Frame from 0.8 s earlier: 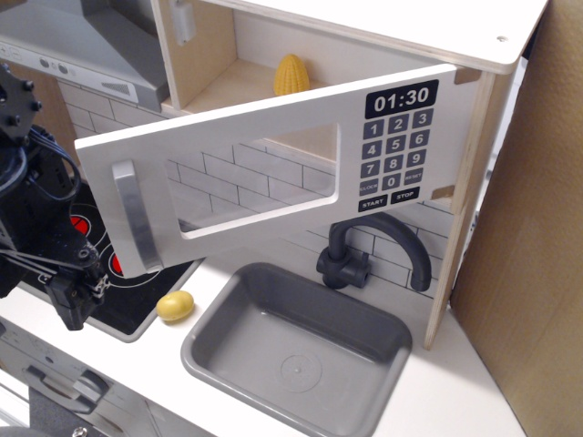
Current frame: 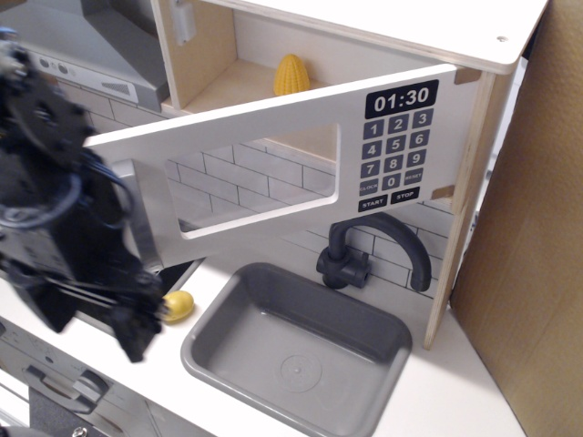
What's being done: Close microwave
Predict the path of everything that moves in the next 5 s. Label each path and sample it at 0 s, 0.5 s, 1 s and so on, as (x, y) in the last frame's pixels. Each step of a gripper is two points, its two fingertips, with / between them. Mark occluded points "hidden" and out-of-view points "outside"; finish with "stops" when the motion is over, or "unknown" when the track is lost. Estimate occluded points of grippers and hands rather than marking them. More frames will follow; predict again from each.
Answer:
white microwave door: (290, 169) (290, 169) (290, 169) (288, 163) (286, 144) (289, 126) (295, 110) (301, 98) (307, 90) stops
black robot gripper: (57, 331)/(136, 361) (166, 332)/(247, 352) (234, 311)/(315, 323) (229, 264)/(304, 269) (227, 229)/(297, 232) (231, 200)/(299, 201) (239, 173)/(304, 172) (244, 157)/(308, 154) (248, 148)/(310, 146) (227, 175)/(292, 174) (206, 204)/(274, 206)

